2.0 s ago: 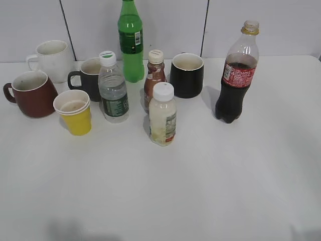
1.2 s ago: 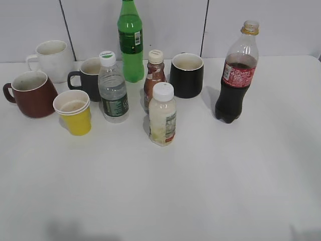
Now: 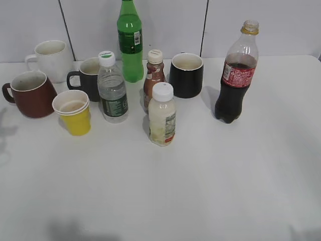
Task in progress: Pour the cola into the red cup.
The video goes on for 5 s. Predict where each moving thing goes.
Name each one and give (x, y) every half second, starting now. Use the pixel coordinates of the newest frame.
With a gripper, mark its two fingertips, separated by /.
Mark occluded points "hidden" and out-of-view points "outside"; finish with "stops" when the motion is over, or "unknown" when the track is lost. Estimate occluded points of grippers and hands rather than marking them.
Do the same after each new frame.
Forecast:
dark red mug: (33, 94) (33, 94) (33, 94) (36, 95) (30, 81) (16, 47) (31, 42) (59, 58) (93, 74) (131, 79) (137, 81)
cola bottle with red label: (238, 74) (238, 74) (238, 74) (238, 74) (238, 74) (238, 74) (238, 72) (240, 65) (230, 45) (208, 31) (208, 30)
robot's left gripper: outside outside outside/(9, 94) (14, 88)/(23, 90) (4, 71)/(6, 71) outside outside/(1, 25) (28, 42)/(30, 43) (72, 60)/(74, 61) (110, 63)/(112, 64) (112, 62)/(113, 63)
robot's right gripper: outside outside outside outside outside (255, 74)/(283, 67) (227, 97)/(255, 95) (223, 81)/(242, 79) (215, 56)/(233, 39) (199, 40)/(210, 14) (203, 32)/(209, 4)

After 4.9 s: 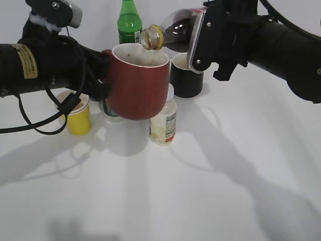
dark red mug: (137, 81) (137, 81) (137, 75) (116, 59) (49, 42) (27, 74) (35, 88) (38, 95) stops
cola bottle with red label: (208, 30) (208, 27) (208, 30) (218, 26) (249, 19) (260, 37) (260, 37) (260, 37) (258, 43) (253, 58) (248, 73)
robot's left gripper: (112, 62)/(113, 63) (112, 62)/(114, 63) (112, 61)/(114, 62) (104, 31)/(106, 32) outside (4, 68)/(6, 68) (17, 89)/(19, 89) (15, 91)/(23, 92) (1, 98)/(11, 99) outside/(5, 98) outside
robot's right gripper: (202, 34)/(209, 5) (204, 28)/outside (205, 27)/outside (200, 40)/(215, 16) (238, 41)/(261, 33) (236, 51)/(258, 42) (236, 50)/(258, 42) (236, 50)/(257, 42) (233, 48)/(254, 42) (229, 74)/(248, 72) (225, 87)/(244, 86)

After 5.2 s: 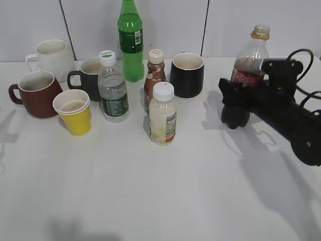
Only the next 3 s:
robot's right gripper: (222, 82)/(247, 80) (253, 1)/outside outside outside stops

